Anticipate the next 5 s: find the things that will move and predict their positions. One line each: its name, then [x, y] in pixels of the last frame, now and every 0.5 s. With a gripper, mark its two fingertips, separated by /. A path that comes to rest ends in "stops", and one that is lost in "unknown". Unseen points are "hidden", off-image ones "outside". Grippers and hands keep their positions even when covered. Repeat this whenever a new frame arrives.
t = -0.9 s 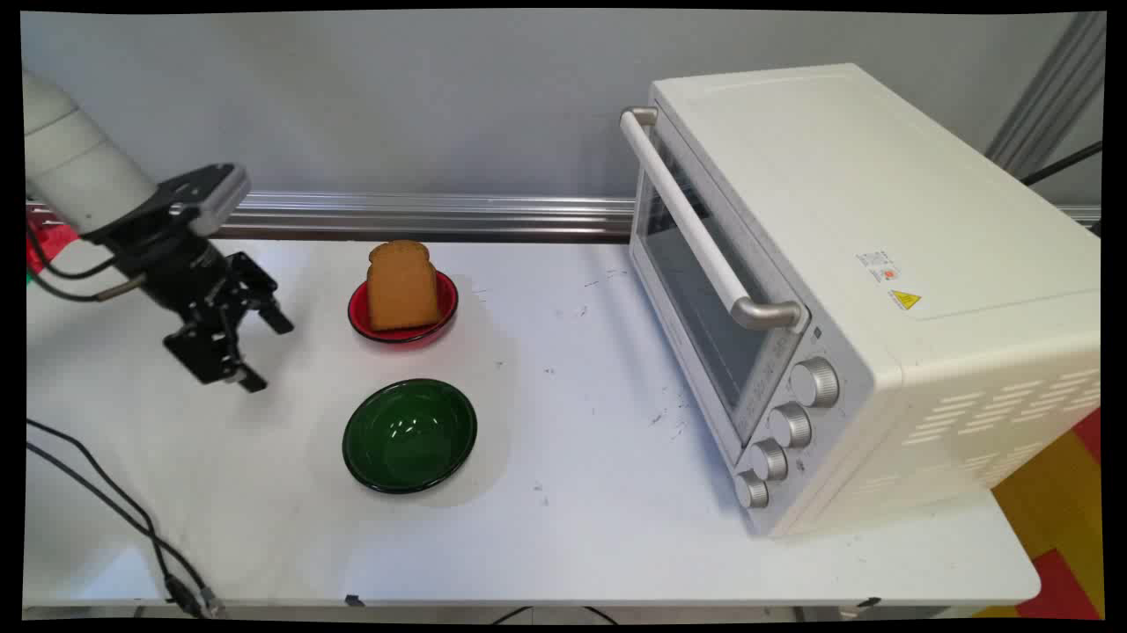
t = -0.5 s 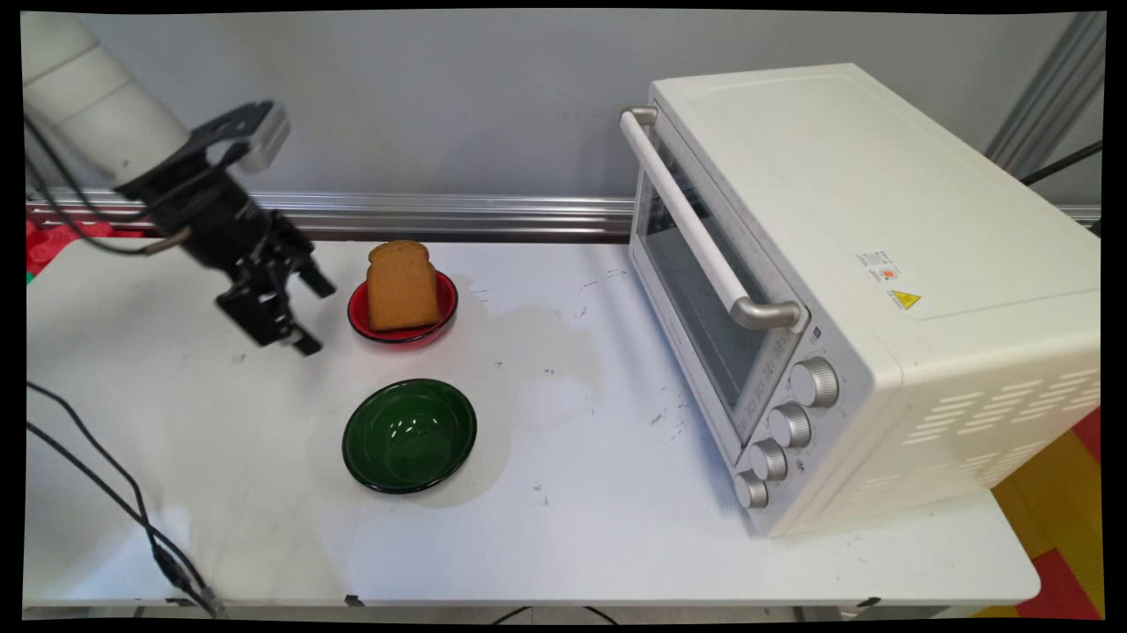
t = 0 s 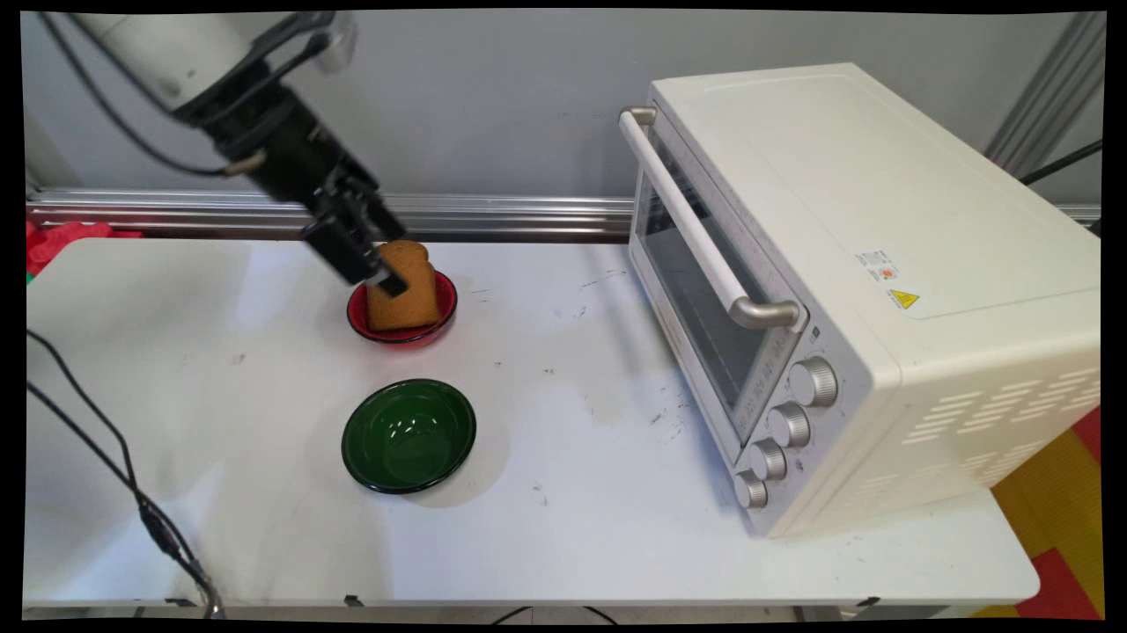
robot gripper: [402, 290]/[403, 237] [482, 234]/[472, 186] [581, 167]/[565, 127] [637, 141]/[620, 107] [660, 142]/[639, 106] [662, 143]/[644, 108] [683, 158]/[664, 120] [691, 161]/[672, 123] [699, 164]/[680, 126] [706, 168]/[687, 129] [708, 178]/[690, 140]

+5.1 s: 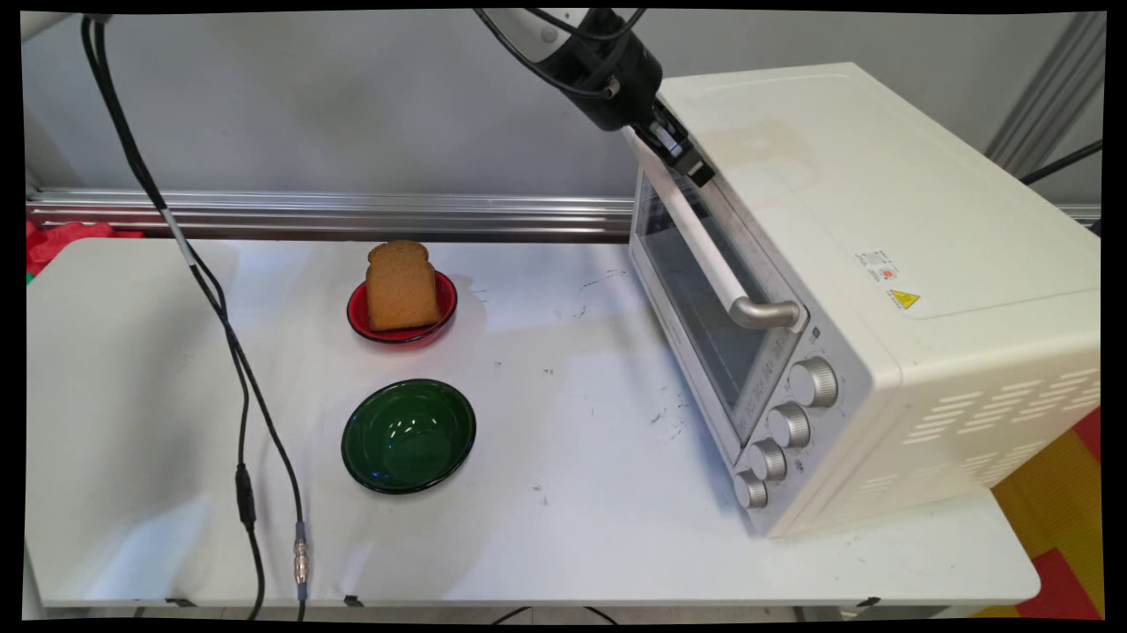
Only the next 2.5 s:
glass oven door: [708, 281] [708, 281] [686, 281] [664, 286] [642, 302] [620, 317]
robot gripper: [708, 181]/[690, 142] [706, 198]/[689, 159] [675, 217]/[661, 178] [640, 241]/[628, 203] [601, 272]/[591, 237] [562, 303]/[553, 270]

